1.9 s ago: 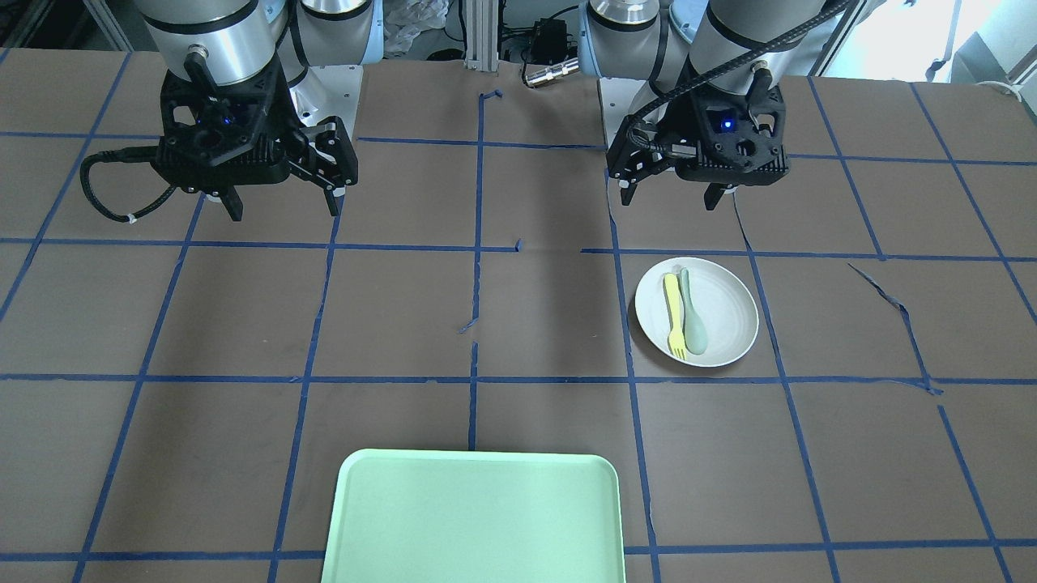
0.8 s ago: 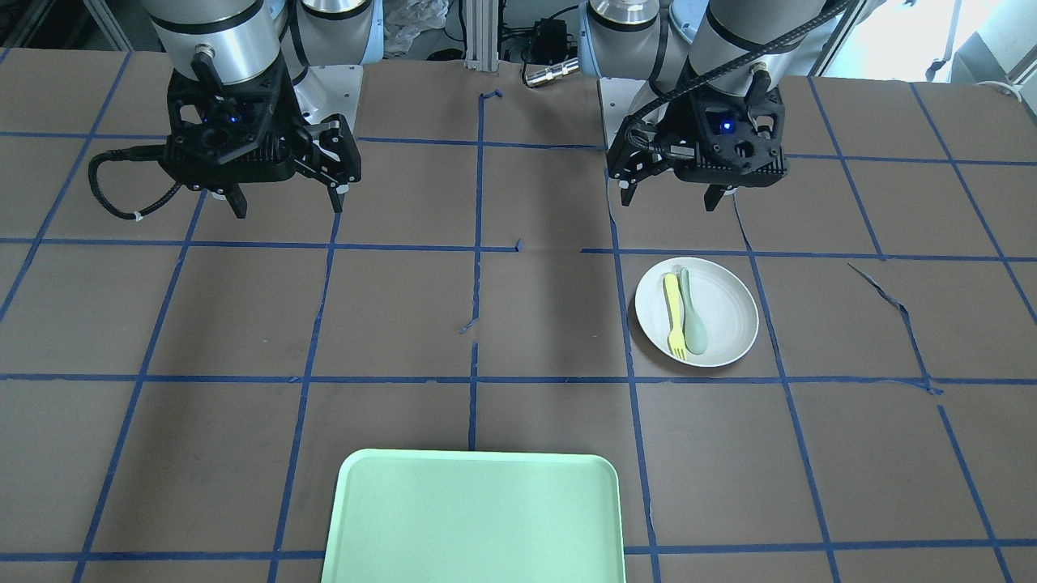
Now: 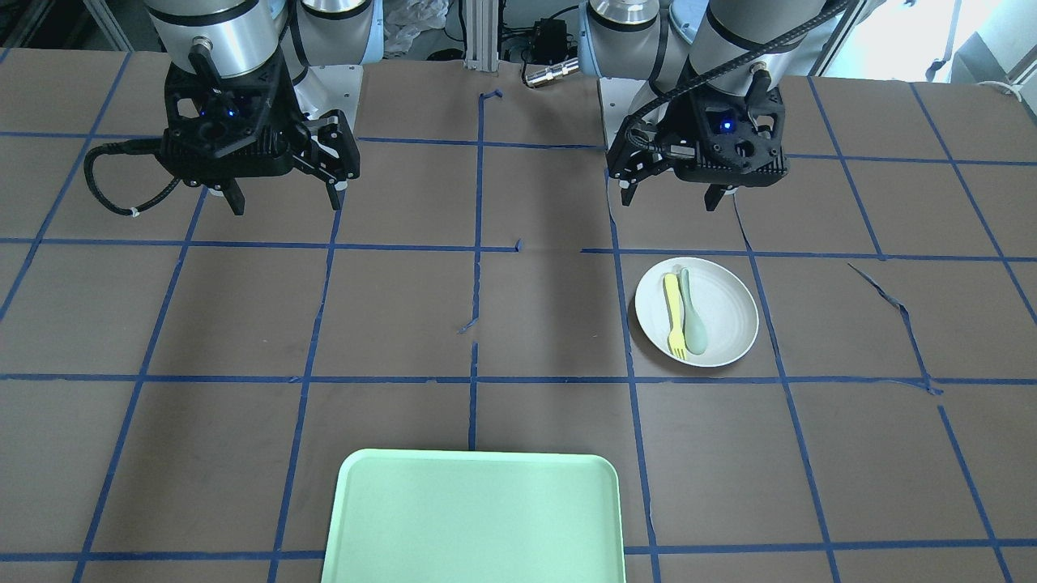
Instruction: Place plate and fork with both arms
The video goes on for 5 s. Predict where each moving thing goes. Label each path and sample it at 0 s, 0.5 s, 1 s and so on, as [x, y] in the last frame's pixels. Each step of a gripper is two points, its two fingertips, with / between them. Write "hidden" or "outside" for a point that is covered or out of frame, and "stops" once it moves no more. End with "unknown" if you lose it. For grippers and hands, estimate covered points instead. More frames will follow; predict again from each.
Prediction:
white round plate: [697, 311] [697, 311] [697, 311] [697, 311] [698, 311] [700, 310] [703, 309] [707, 322] [712, 338] [662, 401] [602, 472]
yellow plastic fork: [674, 316] [674, 316] [674, 316] [674, 316] [675, 315] [678, 314] [680, 313] [683, 325] [687, 341] [635, 403] [573, 474]
pale green spoon: [692, 313] [692, 313] [692, 313] [692, 313] [693, 312] [695, 311] [698, 310] [702, 322] [706, 338] [655, 397] [596, 463]
robot's left gripper: [703, 206]/[626, 201] [706, 209]/[630, 204] [771, 252]/[704, 249] [781, 293]/[728, 291] [766, 299]/[727, 299] [751, 301]/[738, 302] [749, 303]/[747, 303] [766, 309]/[764, 309] [772, 324]/[771, 324] [738, 375]/[736, 375] [679, 452]/[677, 452]

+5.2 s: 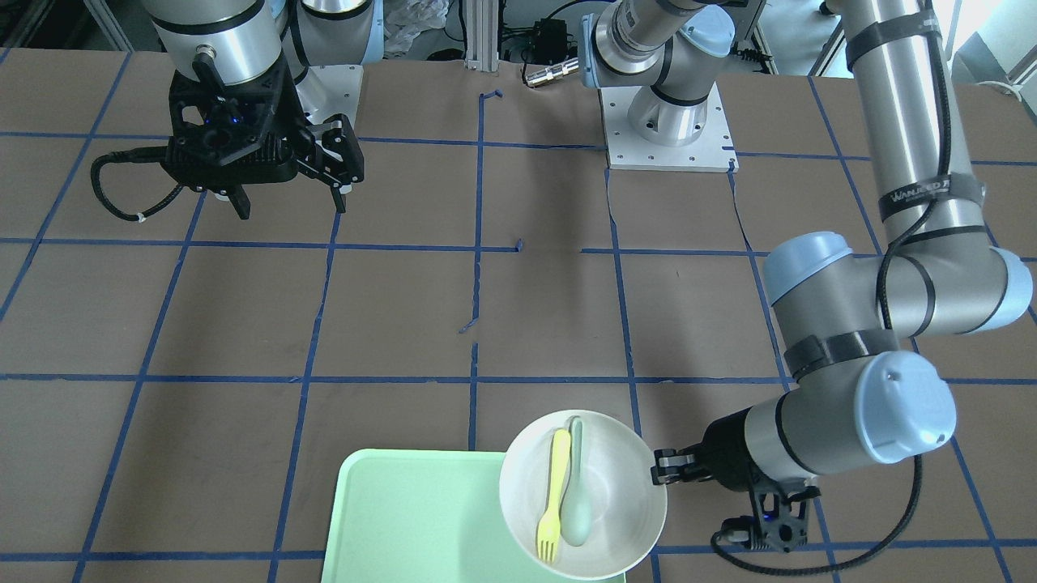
white round plate: [583, 494] [528, 525] [478, 554] [476, 557] stops
yellow plastic fork: [554, 496] [503, 526] [457, 554] stops
pale green spoon: [577, 484] [523, 517] [475, 548] stops
robot's left gripper: [655, 476]/[652, 476] [573, 539]/[571, 539] [552, 551]/[550, 551] [547, 562]/[534, 564] [606, 526]/[550, 531] [720, 404]/[655, 404] [752, 289]/[679, 291] [739, 231]/[664, 231] [726, 224]/[650, 222] stops
robot's right gripper: [340, 210]/[253, 215] [340, 210]/[253, 215] [340, 211]/[253, 216] [340, 211]/[253, 216] [340, 211]/[253, 216] [340, 211]/[253, 216] [341, 211]/[254, 217] [343, 213]/[256, 219] [349, 242]/[261, 249] [413, 375]/[331, 386] [462, 500]/[386, 504]

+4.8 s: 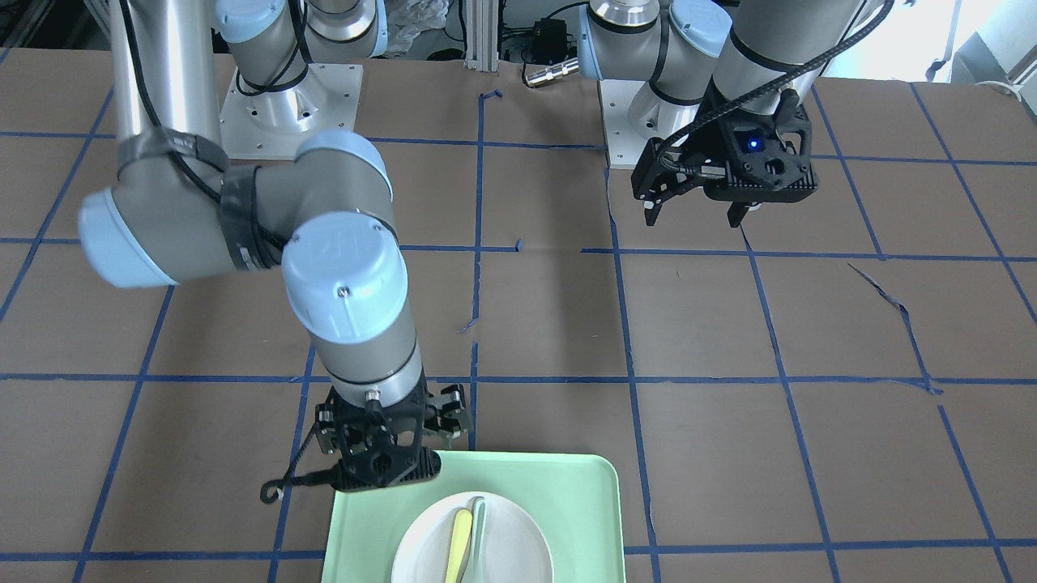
robot's right gripper: [442, 438]/[364, 449] [475, 543]/[400, 540] [481, 560]/[415, 560] [480, 555]/[438, 556] [478, 549]/[443, 551] [471, 547]/[450, 548] [474, 547]/[453, 548] [468, 545]/[458, 546] [466, 544]/[459, 544] [455, 532]/[448, 533] [391, 528]/[383, 529]

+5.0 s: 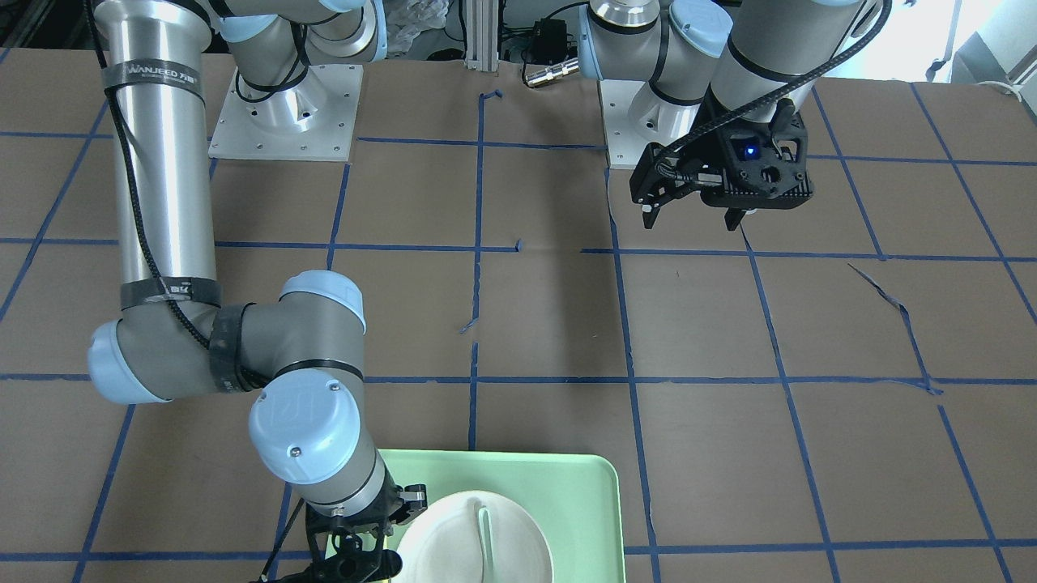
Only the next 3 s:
robot's right gripper: [389, 528]/[381, 529] [372, 531]/[364, 532] [375, 532]/[368, 533] [396, 524]/[350, 532] [385, 503]/[313, 518] [299, 389]/[217, 403] [261, 252]/[172, 260]

